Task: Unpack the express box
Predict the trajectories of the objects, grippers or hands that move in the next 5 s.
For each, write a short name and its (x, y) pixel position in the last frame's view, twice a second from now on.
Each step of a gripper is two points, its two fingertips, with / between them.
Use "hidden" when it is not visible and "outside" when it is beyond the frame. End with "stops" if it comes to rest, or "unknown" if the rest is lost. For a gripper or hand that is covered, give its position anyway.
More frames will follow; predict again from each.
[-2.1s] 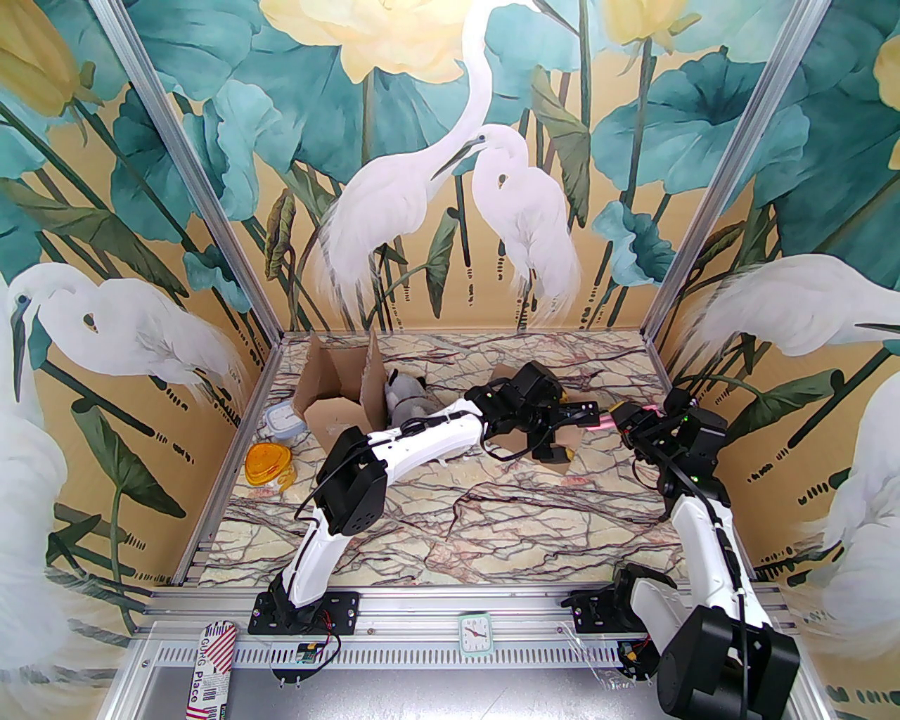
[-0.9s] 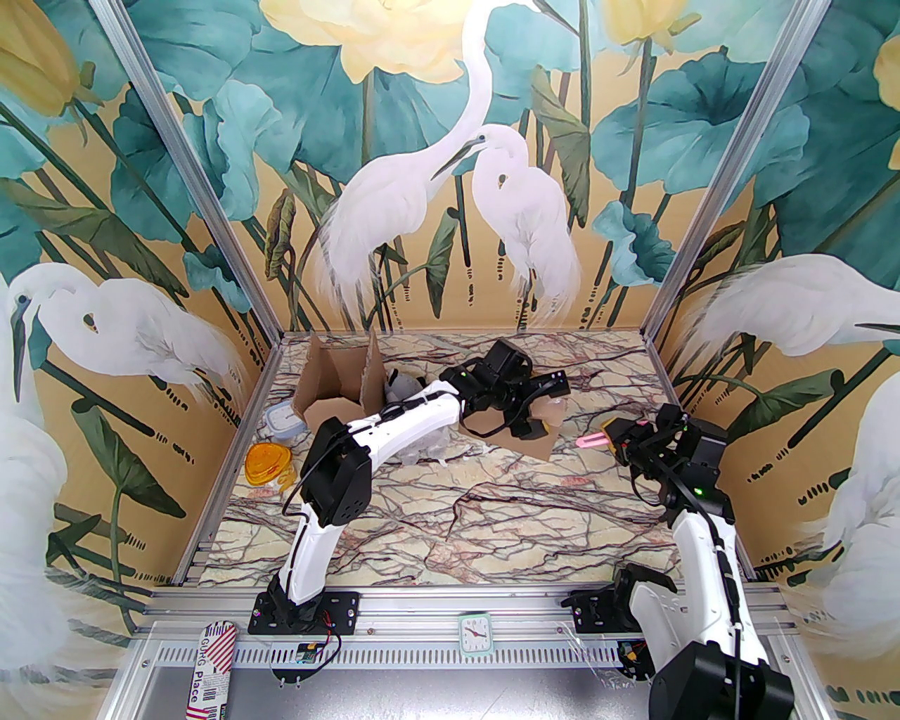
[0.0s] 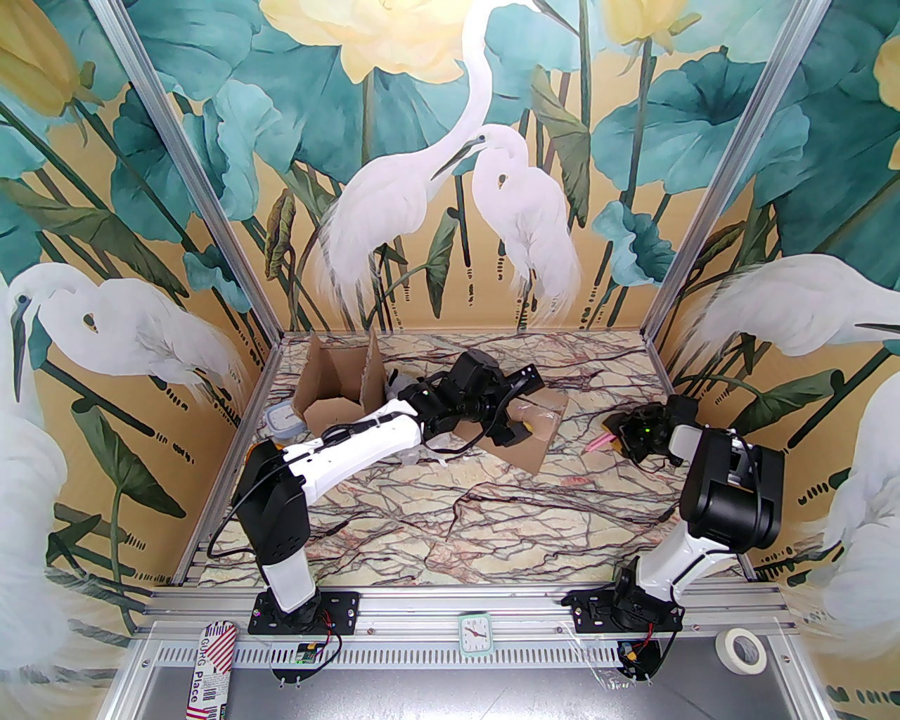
left gripper: (534, 429)/(509, 384) (495, 409)/(457, 377) (475, 408)/(449, 386) (460, 414)/(485, 386) (457, 420)/(482, 394) (459, 420)/(483, 395) (461, 420)/(484, 395) (461, 420)/(484, 395) (465, 394)/(478, 377) (484, 395)/(490, 383) (489, 396)/(493, 388)
right gripper: (612, 440)/(606, 432) (623, 426)/(616, 405) (566, 399)/(572, 380) (540, 417)/(544, 399) (525, 416)/(527, 402) (513, 404)/(513, 393) (501, 391)/(498, 384) (532, 382)/(530, 373) (536, 387)/(536, 377) (532, 400)/(532, 390) (527, 405)/(528, 395)

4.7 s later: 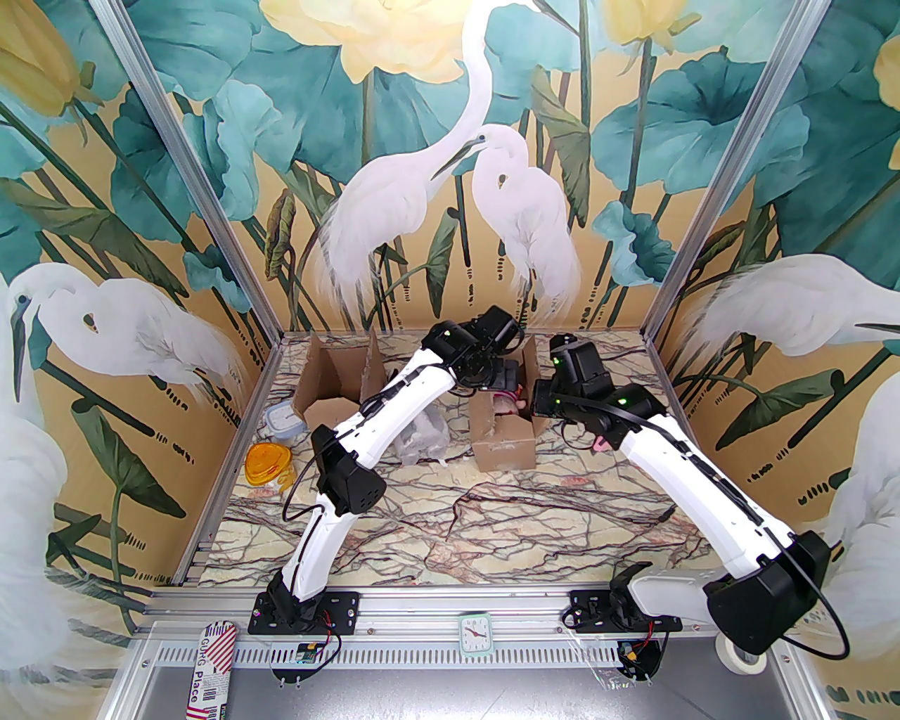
taped cardboard express box: (505, 409) (506, 405) (510, 402) (512, 403) (512, 405) (514, 403) (517, 401) (519, 400) (520, 399) (517, 398) (509, 401)
plush doll with striped shirt: (506, 405) (509, 399) (511, 397) (509, 397) (503, 401) (508, 398) (512, 396) (514, 394) (515, 392) (510, 384) (510, 359)
left gripper: (491, 395)/(495, 385) (488, 397)/(492, 390) (483, 396)/(487, 389) (476, 394)/(480, 387) (471, 395)/(475, 388) (478, 397)/(482, 390) (484, 399)/(488, 392) (487, 400)/(491, 393) (487, 401)/(491, 394) (483, 399)/(487, 392) (475, 397)/(479, 390)
right gripper: (530, 405)/(530, 395) (525, 405)/(526, 395) (530, 406)/(532, 397) (541, 411)/(543, 401) (555, 413)/(558, 402) (532, 412)/(545, 403) (509, 411)/(532, 403) (499, 410)/(526, 404) (499, 408)/(523, 404) (497, 401)/(521, 398) (497, 381)/(524, 378)

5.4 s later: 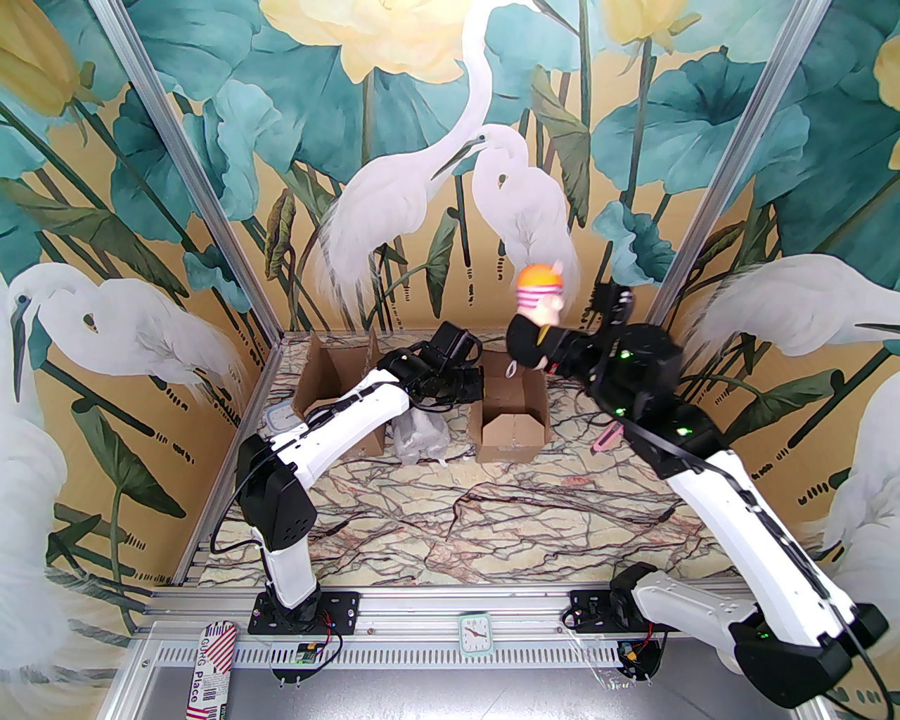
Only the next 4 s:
taped cardboard express box: (509, 405) (504, 401) (499, 395) stops
plush doll with striped shirt: (534, 315) (580, 330) (571, 382) (550, 408) stops
left gripper: (474, 398)/(478, 391) (469, 392)/(473, 386) (463, 385)/(467, 379) (459, 377)/(466, 372) (443, 381)/(465, 375) (382, 387)/(422, 382) (298, 439)/(349, 433) (299, 440)/(352, 435) (302, 427)/(352, 421)
right gripper: (517, 342)/(544, 338) (563, 357)/(588, 349) (562, 399)/(584, 394) (541, 417)/(566, 413) (543, 409)/(577, 406) (574, 392)/(612, 391) (577, 425)/(619, 425) (571, 422)/(616, 424) (570, 411)/(616, 414)

